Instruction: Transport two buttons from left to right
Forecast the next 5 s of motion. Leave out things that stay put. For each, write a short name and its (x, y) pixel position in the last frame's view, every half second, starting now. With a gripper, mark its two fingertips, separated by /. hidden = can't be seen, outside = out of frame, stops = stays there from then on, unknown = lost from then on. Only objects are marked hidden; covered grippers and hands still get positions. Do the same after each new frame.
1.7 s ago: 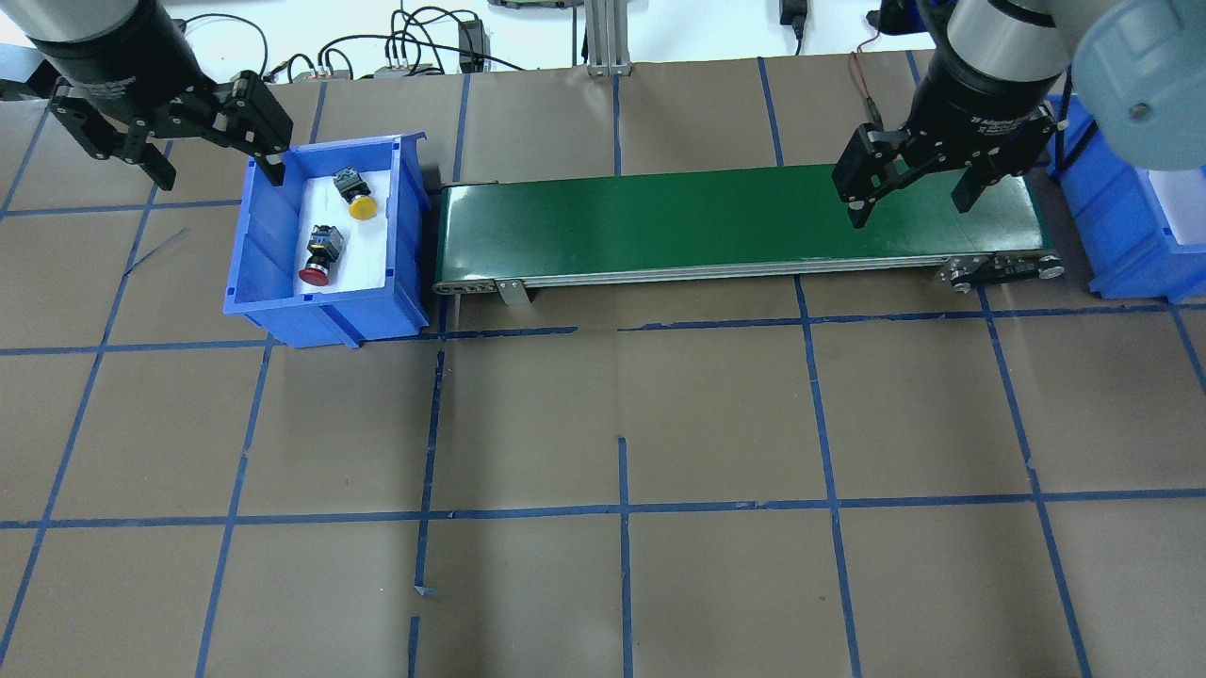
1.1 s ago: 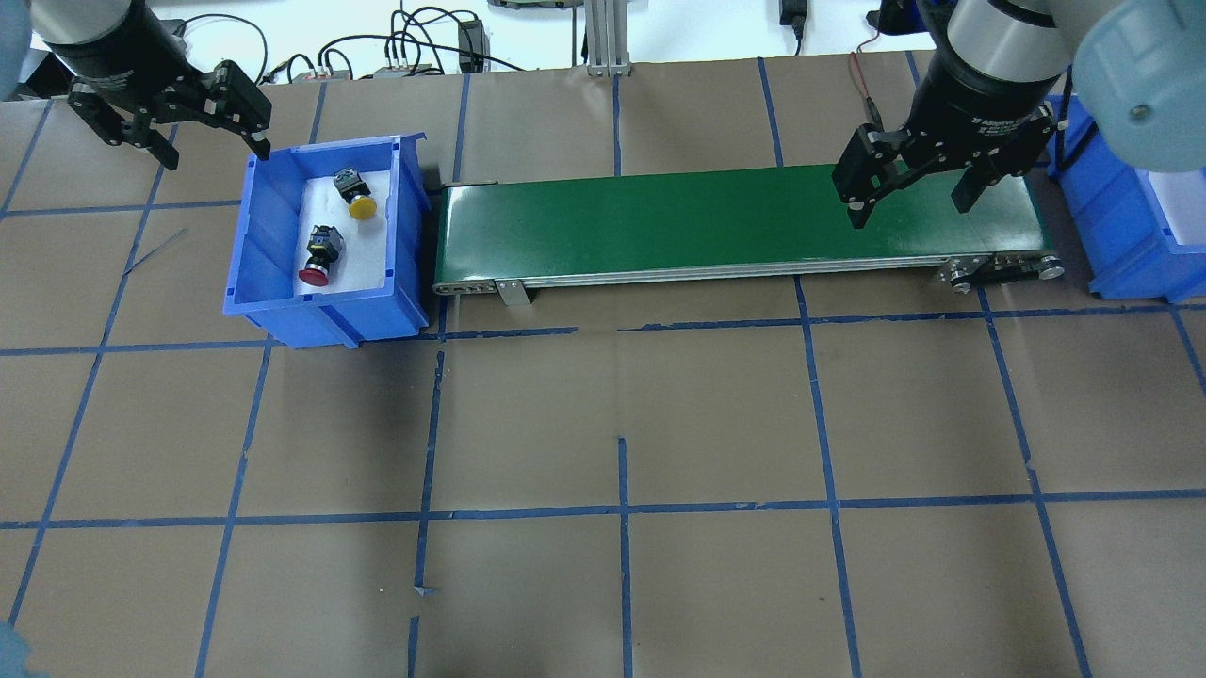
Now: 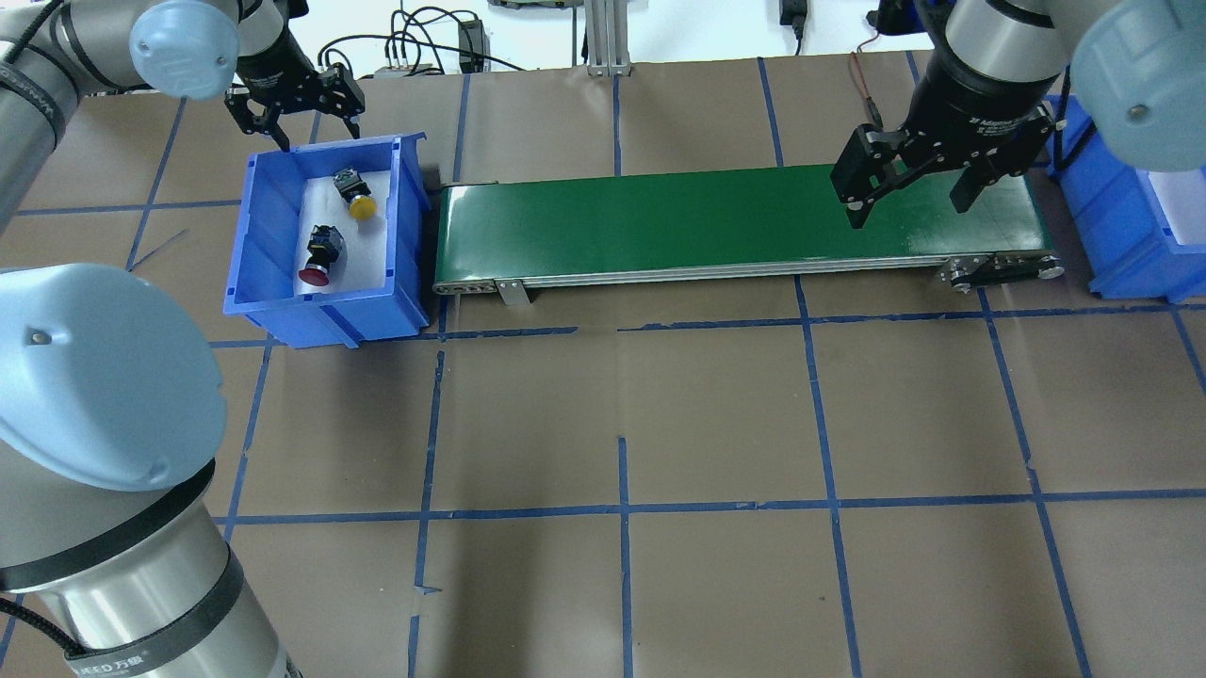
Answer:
yellow push button: (356, 194) (356, 194) (356, 194) (353, 192) (347, 188) (340, 183) (309, 152) (401, 134) (528, 166) (540, 184) (552, 202)
robot's left gripper: (289, 145)/(353, 133) (301, 156)/(362, 144) (310, 167)/(370, 156) (320, 184)/(378, 173) (333, 189)/(371, 182) (329, 177)/(356, 172) (297, 142)/(328, 135) (392, 119)/(426, 110) (511, 161)/(541, 151) (533, 187)/(561, 179) (541, 196)/(569, 188)

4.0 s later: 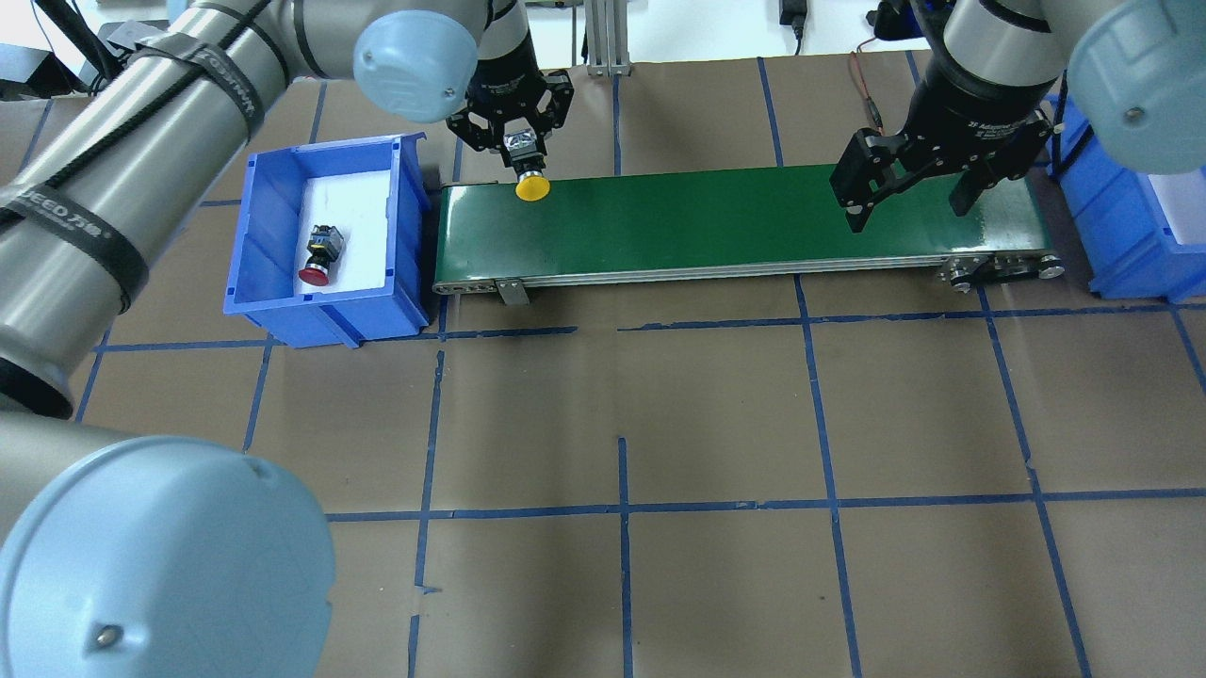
yellow push button: (528, 166) (539, 183) (551, 201) (564, 211) (572, 211) (583, 211) (592, 209) (600, 209) (610, 209) (622, 207) (632, 207)
robot's left gripper: (509, 159)/(540, 150) (532, 187)/(561, 178) (541, 196)/(569, 188) (527, 192)/(580, 177) (474, 155)/(541, 138) (360, 121)/(434, 111) (293, 128)/(368, 125) (260, 163)/(332, 160) (274, 184)/(336, 182) (292, 208)/(340, 209) (295, 224)/(341, 227)

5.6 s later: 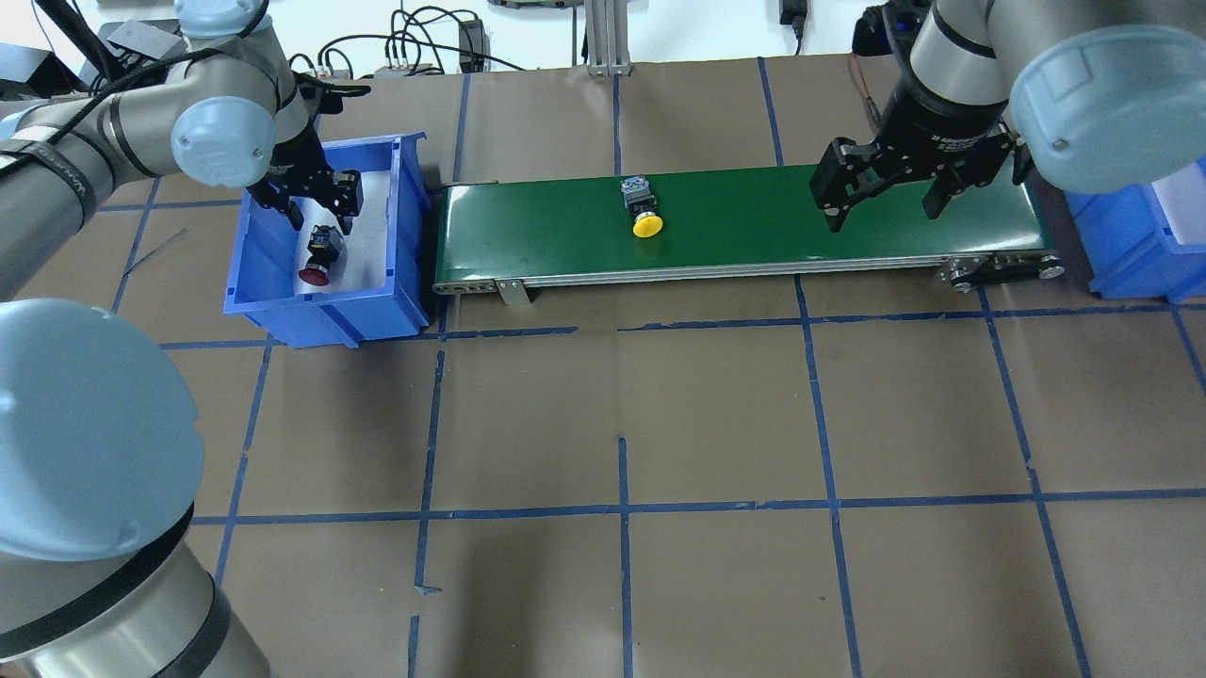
yellow push button: (643, 207) (651, 206) (660, 205) (670, 205) (680, 205) (690, 204) (699, 204) (708, 206) (718, 209) (729, 209) (737, 209)
red push button: (320, 254) (320, 254) (320, 254) (324, 255) (311, 239) (324, 211) (338, 184) (397, 179) (472, 181) (492, 190) (507, 188)
robot's left gripper: (301, 225)/(346, 229) (304, 230)/(349, 233) (309, 236)/(351, 240) (318, 239)/(342, 239) (305, 222)/(328, 223) (278, 191)/(304, 191) (307, 155)/(336, 153) (388, 149)/(416, 146) (459, 159)/(484, 155) (479, 171)/(503, 166) (461, 175)/(517, 165)
robot's right gripper: (833, 226)/(923, 214) (807, 229)/(897, 218) (757, 218)/(842, 213) (711, 192)/(790, 193) (691, 162)/(764, 168) (668, 160)/(735, 164) (654, 172)/(718, 173) (675, 181)/(707, 176) (705, 177)/(705, 177) (695, 177)/(728, 170) (689, 195)/(748, 171)

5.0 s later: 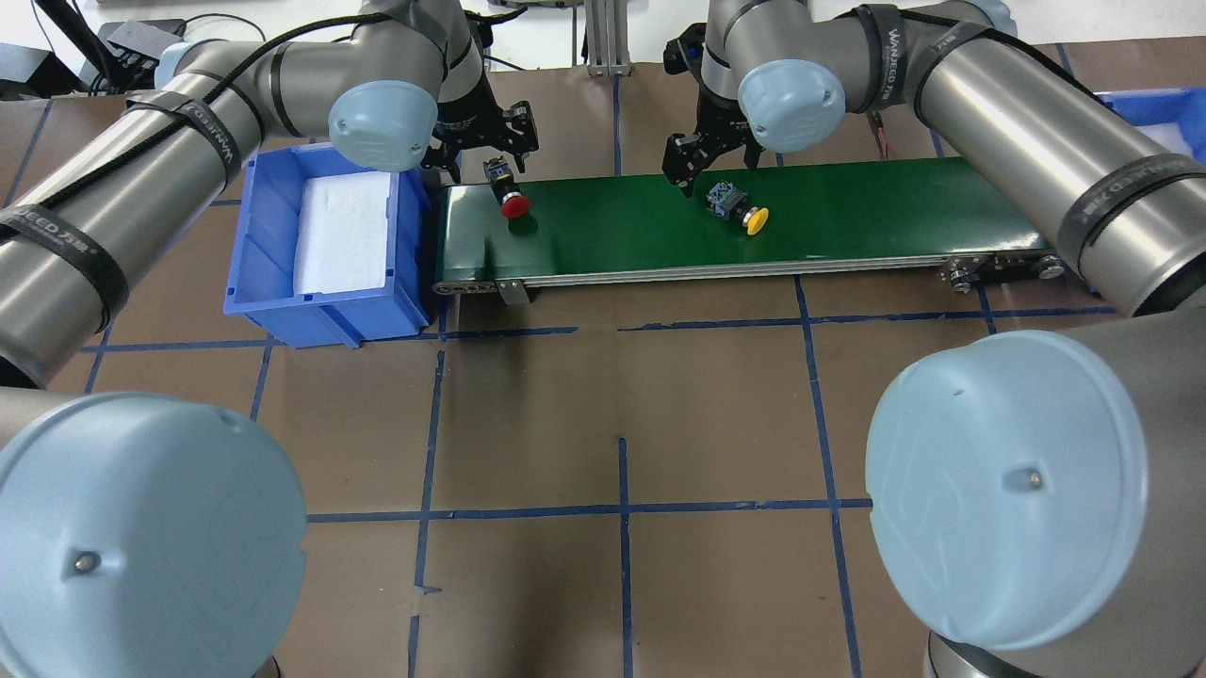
yellow push button: (737, 209) (747, 209) (758, 209) (769, 207) (849, 170) (978, 121) hidden hidden hidden hidden hidden
red push button: (507, 188) (514, 186) (522, 186) (531, 186) (540, 186) (548, 186) (556, 186) (565, 185) (573, 185) (582, 184) (590, 183)
robot's left gripper: (463, 176)/(517, 166) (427, 154)/(499, 143) (338, 141)/(422, 131) (283, 162)/(379, 152) (224, 180)/(325, 167) (201, 180)/(302, 168) stops
robot's right gripper: (689, 194)/(748, 171) (703, 212)/(754, 182) (721, 212)/(765, 183) (736, 211)/(757, 197) (810, 164)/(834, 151) (960, 104)/(989, 95) (1107, 105)/(1138, 99) outside (1204, 177)/outside (1181, 192)/outside (1172, 198)/(1198, 194)

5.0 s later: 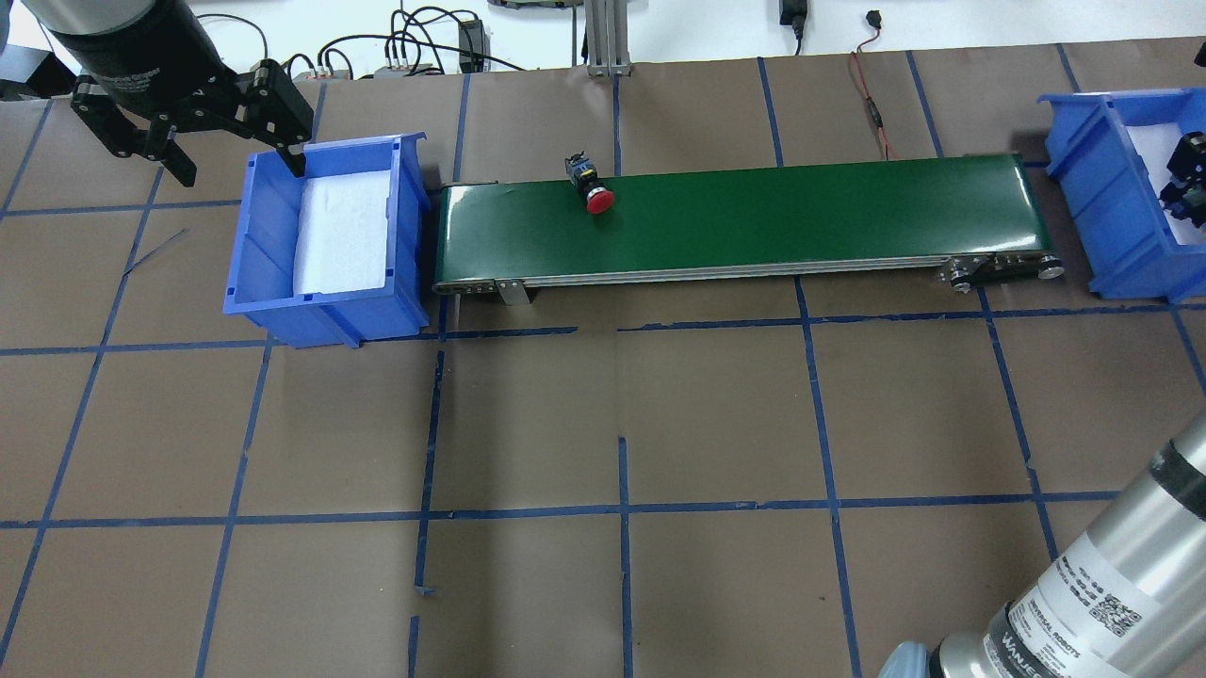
red push button: (590, 183) (597, 183) (606, 183) (615, 181) (622, 181) (631, 181) (640, 181) (647, 179) (657, 179) (666, 179) (675, 179)
robot's right gripper: (1172, 198)/(1199, 193) (1166, 201)/(1193, 197) (1163, 204)/(1189, 200) (1164, 202)/(1190, 198) (1165, 201)/(1193, 196) (1165, 199)/(1195, 194) (1183, 172)/outside (1176, 114)/outside (1045, 89)/(1104, 67) (927, 108)/(980, 82) (814, 117)/(867, 90)

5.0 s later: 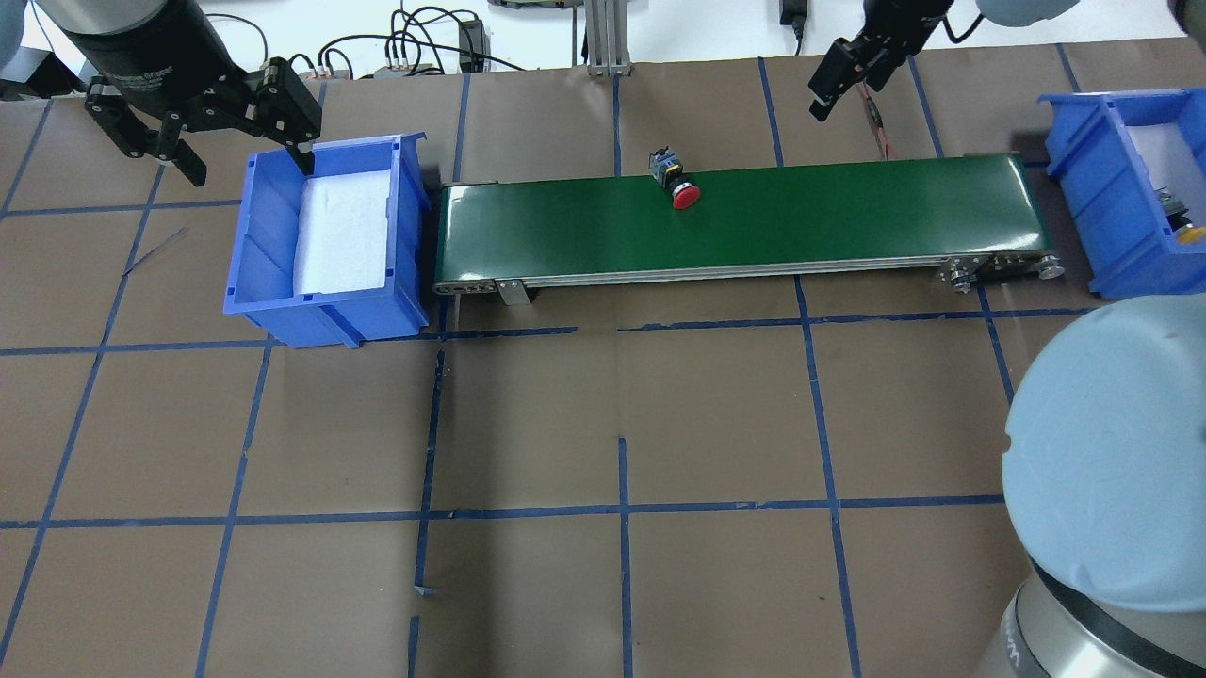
red push button: (675, 179) (683, 179) (693, 177) (702, 177) (712, 177) (721, 177) (742, 168) (830, 135) (989, 118) (1070, 120) (1122, 127)
robot's left gripper: (208, 178)/(308, 167) (204, 176)/(304, 166) (205, 178)/(306, 168) (207, 176)/(307, 165) (206, 172)/(306, 161) (202, 177)/(304, 167) (201, 203)/(303, 191) stops
robot's right gripper: (818, 116)/(871, 90) (735, 125)/(793, 99) (717, 135)/(776, 109) (706, 145)/(767, 126) (679, 157)/(738, 137) (682, 165)/(729, 148) (712, 157)/(732, 148) (798, 120)/(817, 111) (949, 104)/(969, 93) (1123, 101)/(1143, 88) (1194, 101)/outside

